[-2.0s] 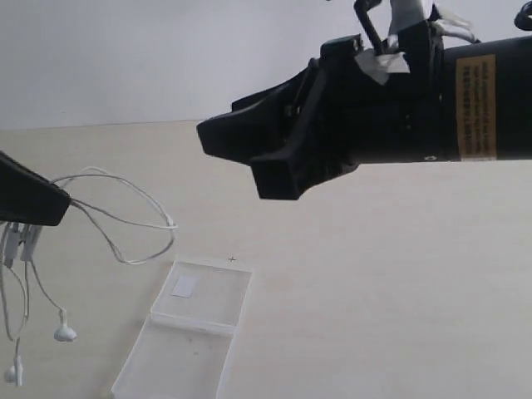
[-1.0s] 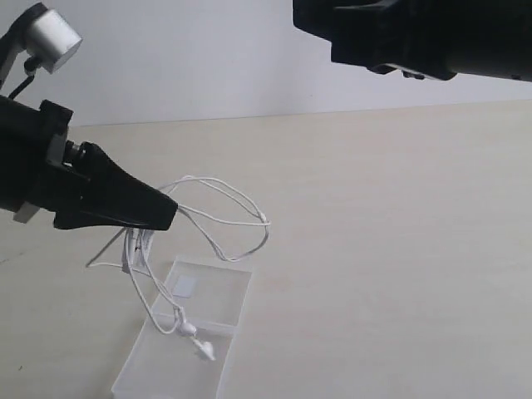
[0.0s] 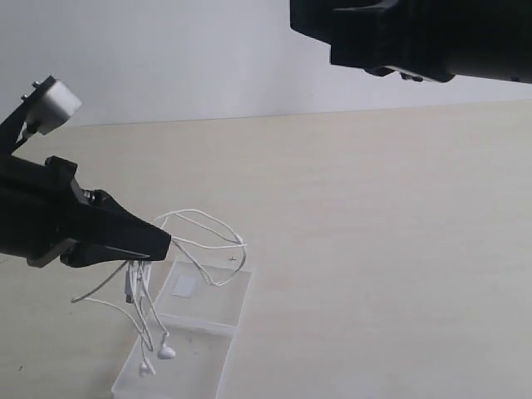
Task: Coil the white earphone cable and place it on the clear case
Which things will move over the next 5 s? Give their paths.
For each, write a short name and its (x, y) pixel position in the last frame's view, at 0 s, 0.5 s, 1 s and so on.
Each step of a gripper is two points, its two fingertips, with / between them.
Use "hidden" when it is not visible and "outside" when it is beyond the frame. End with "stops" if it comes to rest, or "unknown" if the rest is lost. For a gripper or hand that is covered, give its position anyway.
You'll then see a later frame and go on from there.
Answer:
white earphone cable: (165, 284) (162, 292) (158, 308) (156, 324) (162, 323) (174, 321) (164, 334) (156, 348) (154, 354) (158, 357) (162, 353)
robot's left gripper: (167, 249)/(170, 250) (162, 259)/(165, 259) (158, 271)/(161, 272) (152, 298)/(155, 300) (178, 293)/(181, 295) (186, 288)/(189, 290) (179, 302)/(182, 304) (159, 327)/(163, 329) (154, 335)/(157, 338) (162, 353)/(165, 356) (166, 332)/(169, 335)
robot's right gripper: outside outside outside outside (245, 59)/(272, 49) (240, 64)/(267, 54) (232, 83)/(259, 71) (211, 152)/(234, 140) (210, 153)/(233, 141) stops

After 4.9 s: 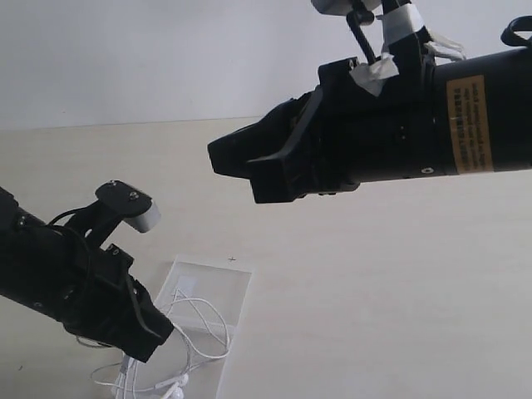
robot's left gripper: (166, 334)/(169, 337) (168, 340)/(171, 343) (168, 342)/(171, 344) (176, 348)/(180, 351) (174, 327)/(193, 345) (169, 316)/(197, 340) (176, 322)/(189, 335) (172, 305)/(203, 331) (155, 302)/(185, 331) (145, 311)/(172, 345) (160, 294)/(185, 335)

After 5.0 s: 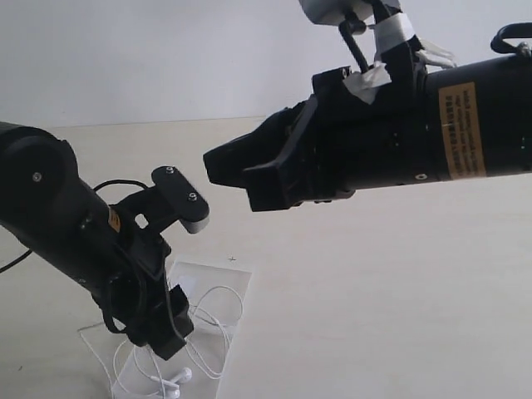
white earphone cable: (169, 347) (174, 346) (165, 341) (163, 338) stops
robot's left gripper: (160, 294)/(185, 335) (187, 279)/(213, 321) (189, 281)/(214, 323) (113, 246)/(114, 247) (66, 178)/(67, 178) outside outside outside outside outside outside
robot's right gripper: (204, 165)/(227, 153) (212, 162)/(235, 151) (225, 147)/(248, 136) (302, 45)/(303, 44) (406, 118)/(406, 118) stops

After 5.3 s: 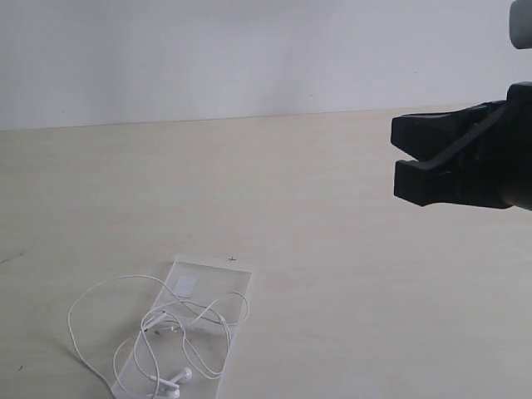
robot's right gripper: (405, 119)/(406, 119) (405, 119)/(406, 119) (405, 119)/(406, 119) (458, 75)/(458, 75) outside outside outside outside outside outside outside

